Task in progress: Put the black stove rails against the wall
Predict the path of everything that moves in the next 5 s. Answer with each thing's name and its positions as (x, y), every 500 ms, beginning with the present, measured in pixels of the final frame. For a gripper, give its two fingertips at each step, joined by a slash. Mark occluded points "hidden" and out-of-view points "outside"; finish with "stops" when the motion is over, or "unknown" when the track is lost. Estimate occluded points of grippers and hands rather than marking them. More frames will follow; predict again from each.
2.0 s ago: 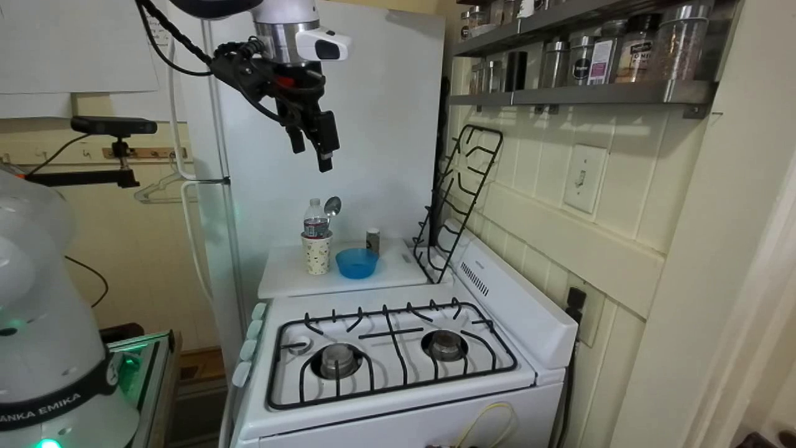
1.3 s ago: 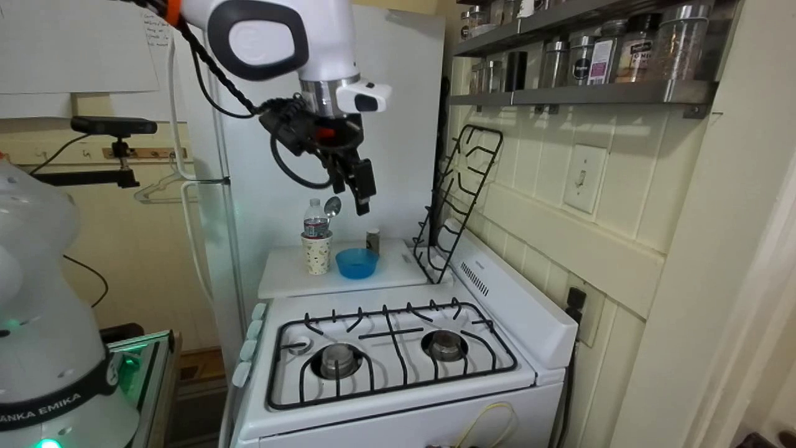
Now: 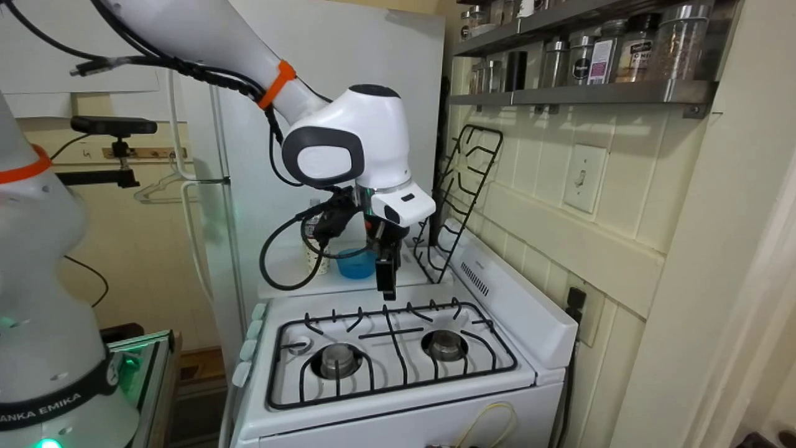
black stove grate: (392, 348) (392, 348) (392, 348) (392, 348) (390, 347) (386, 343) (382, 340) (391, 304) (399, 272) (408, 262) (413, 254)
gripper: (391, 300)/(395, 269) (396, 323)/(408, 293) (376, 345)/(395, 316) (375, 352)/(396, 324) (381, 354)/(399, 330) (386, 349)/(392, 340) (383, 336)/(383, 336) (402, 306)/(402, 306) (405, 259)/(405, 259) (412, 238)/(412, 238) (417, 244)/(417, 244)

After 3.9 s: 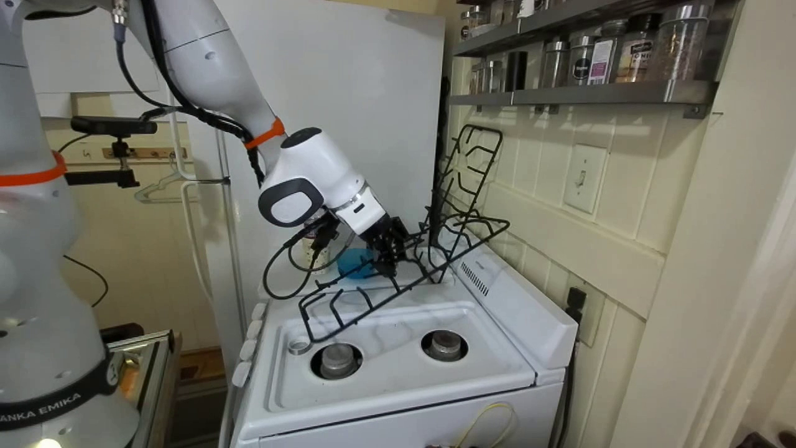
black stove grate: (398, 274) (407, 263) (415, 253) (397, 264) (404, 254) (409, 253) (428, 244) (450, 232) (476, 204) (488, 217) (495, 235)
gripper: (405, 265)/(405, 265) (410, 238)/(410, 238) (421, 244)/(421, 244) (397, 249)/(397, 249) (407, 239)/(407, 239) (412, 235)/(412, 235) (439, 234)/(439, 234) (447, 222)/(447, 222) (467, 185)/(467, 185) (477, 196)/(477, 196) (478, 220)/(478, 220)

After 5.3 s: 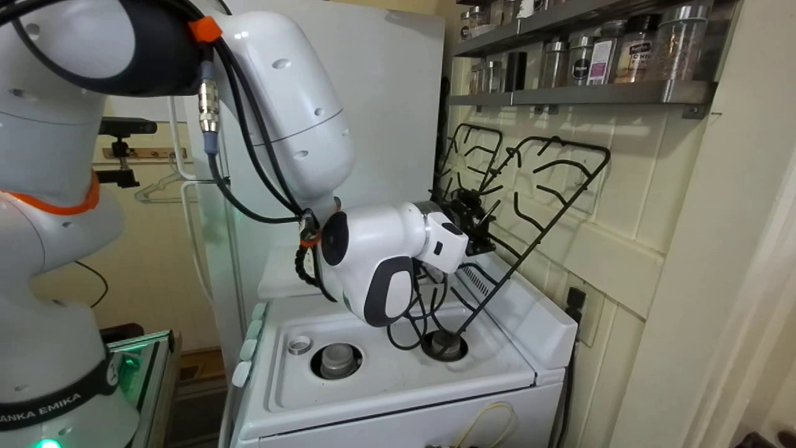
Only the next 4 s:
black stove grate: (507, 235) (518, 240) (522, 245) (533, 232) (537, 231) (538, 237) (540, 243) (530, 248) (520, 253)
gripper: (490, 219)/(490, 219) (501, 224)/(501, 224) (507, 228)/(507, 228) (515, 210)/(515, 210) (525, 218)/(525, 218) (527, 228)/(527, 228) (531, 236)/(526, 218) (522, 253)/(512, 215) (509, 261)/(500, 222)

